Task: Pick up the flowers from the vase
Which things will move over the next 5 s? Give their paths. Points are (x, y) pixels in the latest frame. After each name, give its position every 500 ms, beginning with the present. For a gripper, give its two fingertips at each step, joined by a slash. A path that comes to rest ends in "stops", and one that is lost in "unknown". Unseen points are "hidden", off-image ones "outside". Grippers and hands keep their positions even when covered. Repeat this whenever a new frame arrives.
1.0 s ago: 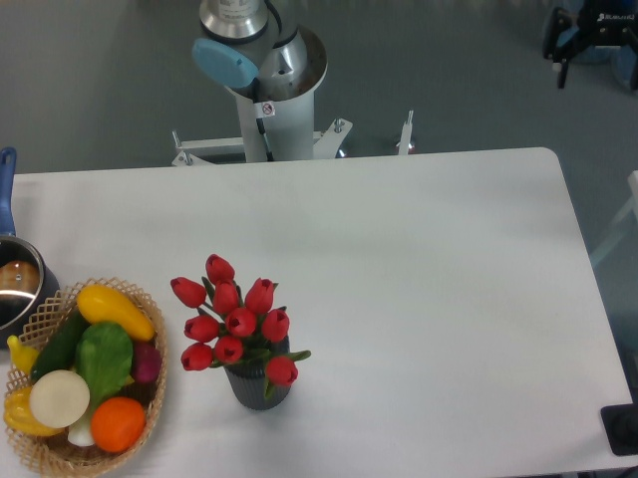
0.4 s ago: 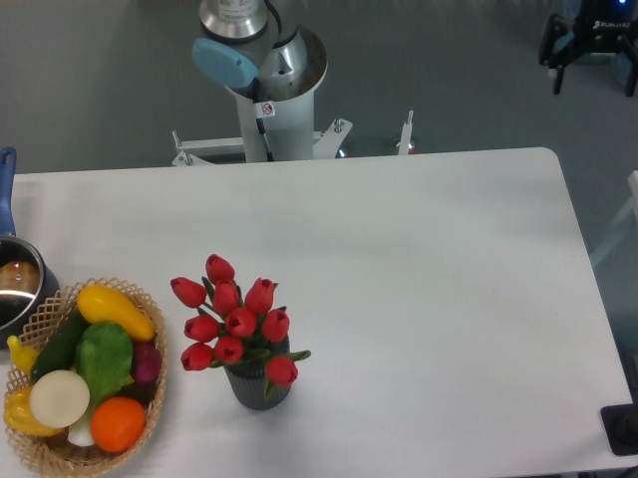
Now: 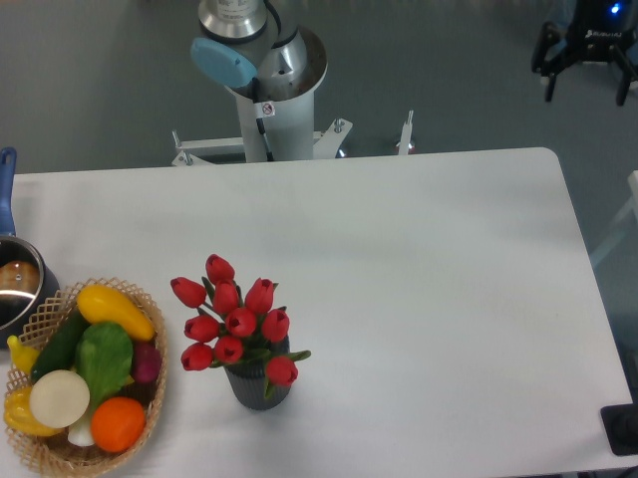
gripper: (621, 98)/(553, 96) (597, 134)/(532, 133) (571, 170)/(506, 163) (478, 250)/(418, 225) (407, 280)/(352, 247) (354, 295)/(304, 255) (319, 322)/(273, 279) (296, 339)/(253, 293) (284, 344)/(243, 296) (277, 350)/(237, 302) (264, 352)/(226, 303)

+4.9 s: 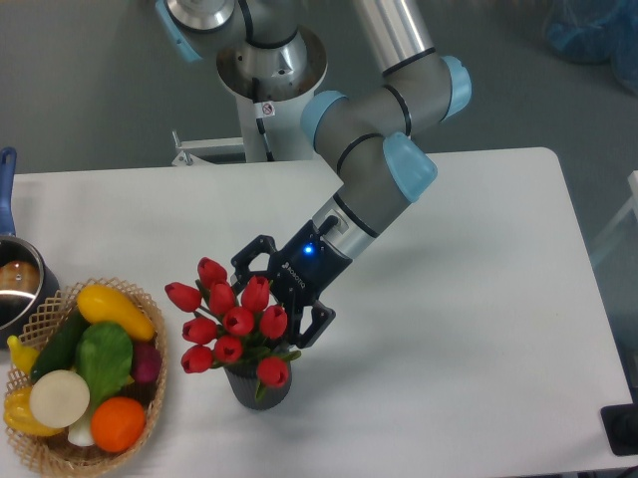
red tulip bouquet: (237, 331) (239, 332) (239, 332) (238, 330) (238, 328) (237, 326) (248, 312) (244, 286) (236, 261) (238, 240) (244, 199)
gripper: (264, 352)/(226, 303) (265, 364)/(228, 313) (265, 363)/(227, 312) (253, 363)/(219, 316) (240, 355)/(223, 332) (244, 352)/(229, 331) (257, 341)/(241, 321) (246, 312)/(227, 290) (236, 299)/(217, 277) (238, 283)/(218, 259) (246, 247)/(223, 224)

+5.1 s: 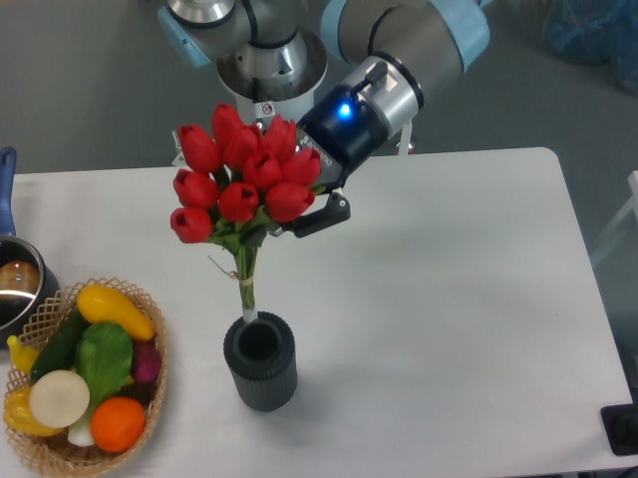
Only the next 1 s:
red tulip bouquet: (244, 194) (383, 152) (532, 121)
gripper: (245, 243)/(222, 220) (363, 202)/(333, 183) (540, 162)/(505, 154)

